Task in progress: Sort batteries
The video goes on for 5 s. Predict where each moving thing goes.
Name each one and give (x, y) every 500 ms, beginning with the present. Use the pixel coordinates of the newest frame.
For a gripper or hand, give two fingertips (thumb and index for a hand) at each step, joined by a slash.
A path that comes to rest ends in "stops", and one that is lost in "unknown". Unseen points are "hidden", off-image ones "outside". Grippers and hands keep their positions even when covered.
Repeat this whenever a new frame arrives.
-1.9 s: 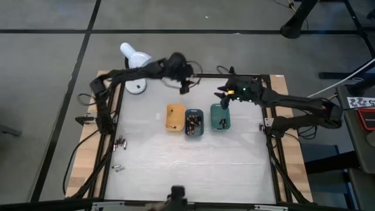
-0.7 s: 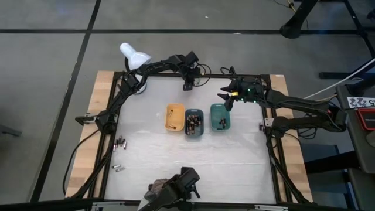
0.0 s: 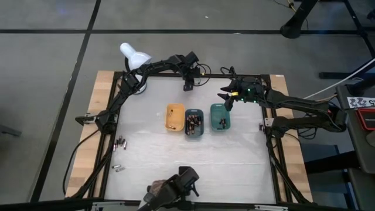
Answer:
robot's left gripper: (193, 82)/(193, 83) (186, 84)/(186, 84) (179, 110)/(179, 111) (174, 113)/(174, 115) (190, 93)/(191, 97) (200, 73)/(203, 75) (201, 76)/(203, 79) (198, 76)/(200, 78) (199, 75)/(201, 77) (200, 79)/(201, 81) (200, 79)/(201, 81)

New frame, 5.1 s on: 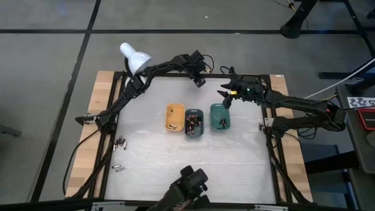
robot's left gripper: (199, 79)/(201, 81) (199, 79)/(200, 82) (202, 78)/(202, 81) (198, 81)/(198, 82) (198, 79)/(198, 82) (203, 79)/(204, 81) (200, 80)/(201, 82) (200, 81)/(200, 81) (199, 79)/(199, 79) (184, 86)/(185, 87) (178, 106)/(178, 107)

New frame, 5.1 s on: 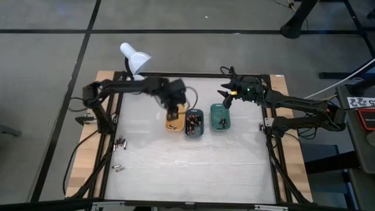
robot's left gripper: (177, 111)/(177, 112) (174, 115)/(175, 117) (160, 119)/(160, 122) (143, 140)/(144, 143) (131, 158)/(134, 164) (124, 164)/(127, 171) (120, 165)/(122, 172) (121, 165)/(122, 172) (124, 166)/(124, 167) (154, 153)/(154, 153) (173, 138)/(173, 139)
robot's right gripper: (218, 90)/(221, 85) (218, 90)/(221, 85) (216, 88)/(220, 82) (209, 91)/(212, 86) (208, 93)/(210, 87) (208, 93)/(210, 87) (208, 92)/(210, 87) (208, 92)/(210, 87) (208, 92)/(210, 87) (210, 94)/(212, 88) (212, 92)/(215, 87)

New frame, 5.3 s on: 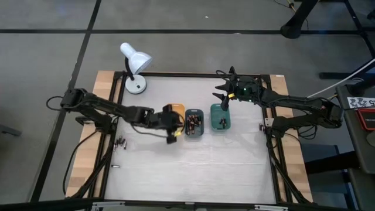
human hand: outside outside outside outside outside outside outside (31, 22)/(39, 27) (34, 50)/(43, 55) outside outside
robot's left gripper: (183, 124)/(183, 125) (179, 111)/(180, 112) (174, 111)/(176, 116) (151, 143)/(152, 149) (127, 161)/(126, 168) (119, 165)/(119, 172) (116, 166)/(116, 174) (116, 165)/(116, 168) (129, 167)/(129, 168) (158, 141)/(158, 142) (177, 115)/(177, 115)
robot's right gripper: (213, 93)/(215, 88) (213, 93)/(215, 88) (213, 93)/(215, 88) (213, 93)/(215, 88) (213, 93)/(215, 88) (212, 104)/(213, 98) stops

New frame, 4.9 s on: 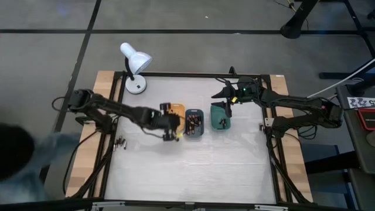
robot's left gripper: (176, 119)/(176, 120) (176, 113)/(177, 114) (175, 110)/(177, 115) (146, 121)/(149, 126) (125, 145)/(130, 147) (121, 149)/(127, 151) (122, 149)/(127, 151) (123, 148)/(128, 150) (127, 146)/(129, 147) (131, 146)/(132, 147) (130, 145)/(134, 147)

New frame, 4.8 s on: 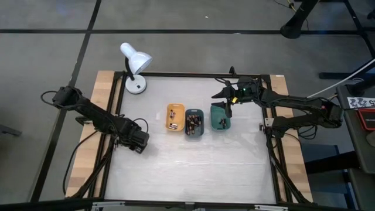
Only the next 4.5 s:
robot's left gripper: (131, 145)/(134, 147) (130, 144)/(135, 147) (130, 142)/(135, 144) (130, 142)/(135, 144) (132, 142)/(132, 143) (147, 133)/(148, 134) (169, 114)/(170, 114) (173, 112)/(175, 114) (168, 117)/(170, 120) (138, 132)/(141, 135)

